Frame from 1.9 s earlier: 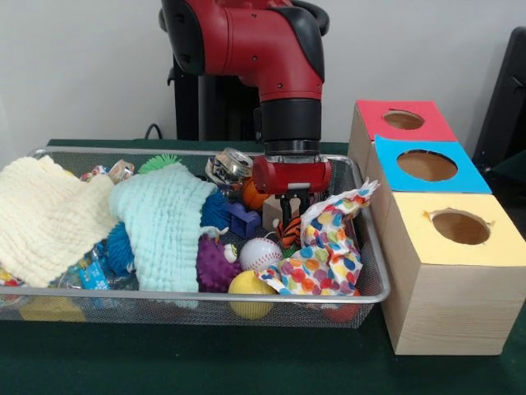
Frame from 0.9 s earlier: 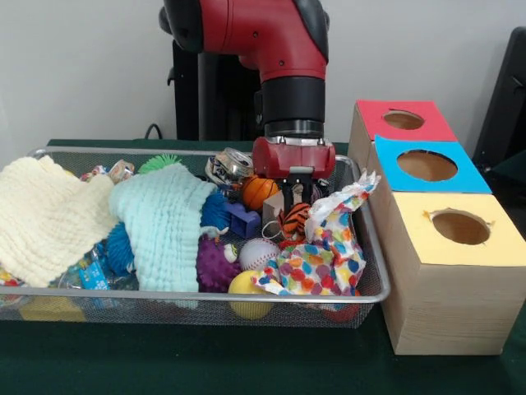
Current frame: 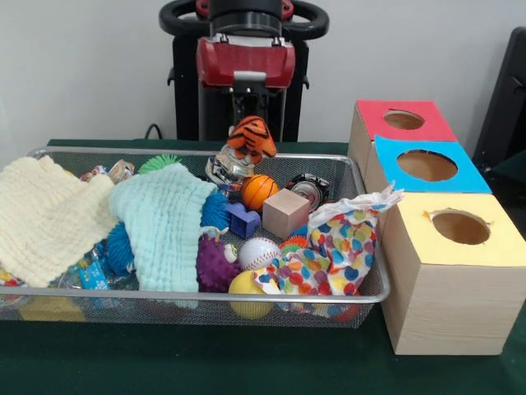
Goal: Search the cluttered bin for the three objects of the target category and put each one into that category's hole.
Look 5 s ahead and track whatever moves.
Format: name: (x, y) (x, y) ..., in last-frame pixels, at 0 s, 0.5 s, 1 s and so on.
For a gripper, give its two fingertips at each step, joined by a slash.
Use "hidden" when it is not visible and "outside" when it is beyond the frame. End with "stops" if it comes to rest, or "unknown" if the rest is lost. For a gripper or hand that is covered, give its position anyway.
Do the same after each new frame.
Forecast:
orange striped plush tiger: (251, 138) (241, 128) (257, 126) (274, 105) (305, 60) (370, 25) (436, 12) (455, 21) (429, 40) (396, 61) (378, 82)
gripper: (248, 147)/(246, 147) (245, 139)/(243, 139) (262, 143)/(260, 143) (278, 111)/(276, 111) (301, 74)/(299, 74) (368, 24)/(366, 25) (447, 22)/(446, 22) (462, 29)/(461, 29) (425, 51)/(423, 51) (389, 74)/(388, 74) (373, 94)/(371, 94)

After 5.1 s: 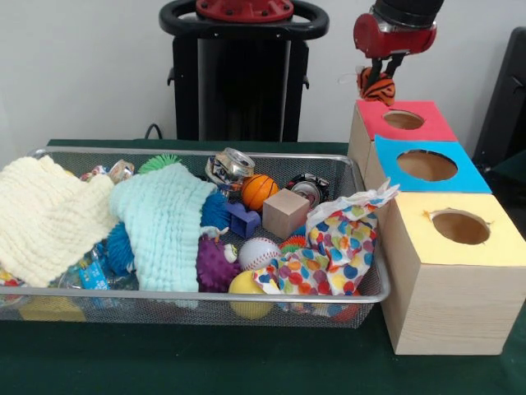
orange striped plush tiger: (376, 86) (386, 112) (381, 116) (384, 118) (387, 118) (385, 115) (387, 112) stops
gripper: (375, 101)/(374, 101) (384, 122)/(383, 123) (378, 124)/(377, 124) (381, 125)/(380, 126) (384, 125)/(383, 126) (383, 122)/(382, 122) stops

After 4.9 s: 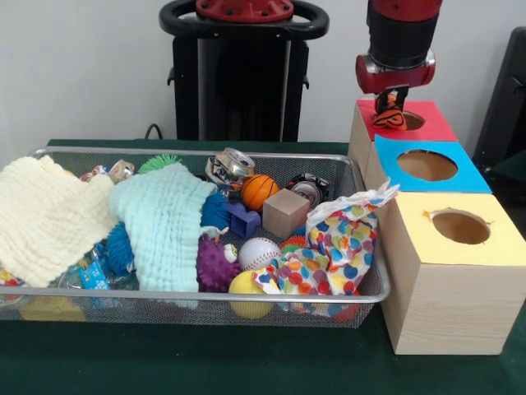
orange striped plush tiger: (390, 112) (390, 112) (390, 112) (391, 112) (400, 113) (404, 118) (406, 122) stops
gripper: (386, 121)/(385, 121) (386, 121)/(385, 122) (386, 121)/(384, 122) (387, 121)/(385, 121) (394, 121)/(392, 121) (406, 127)/(405, 127) (404, 136)/(402, 136) (401, 140)/(399, 140) (406, 140)/(389, 141) stops

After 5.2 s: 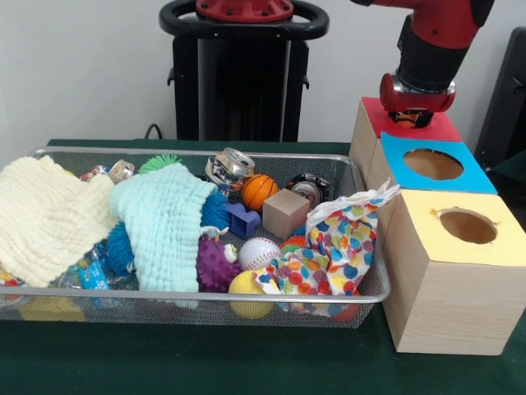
gripper: (405, 141)/(386, 141) (398, 140)/(396, 140) (394, 140)/(392, 140) (396, 140)/(380, 140) (398, 138)/(382, 137) (400, 135)/(384, 134) (400, 134)/(383, 133) (400, 134)/(383, 133) (405, 135)/(387, 134) (406, 133)/(388, 132) (407, 129)/(389, 128)

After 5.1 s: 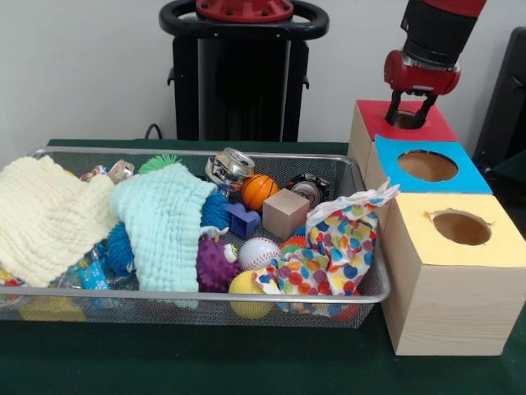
gripper: (407, 128)/(389, 127) (410, 122)/(392, 121) (409, 123)/(391, 121) (405, 129)/(388, 128) (394, 128)/(394, 128) (394, 127)/(394, 127) (406, 114)/(406, 114) (419, 98)/(419, 98) (376, 130)/(376, 130) (318, 163)/(318, 163) (270, 160)/(270, 160)

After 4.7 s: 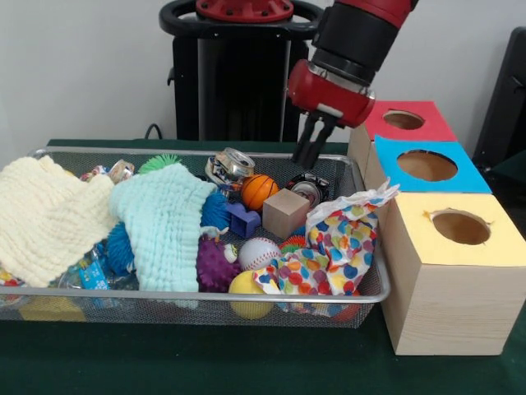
gripper: (293, 162)/(293, 162) (256, 168)/(256, 168) (220, 200)/(220, 200) (208, 206)/(208, 206) (214, 205)/(214, 205) (221, 202)/(221, 202) (242, 210)/(242, 210) (254, 215)/(254, 215) stops

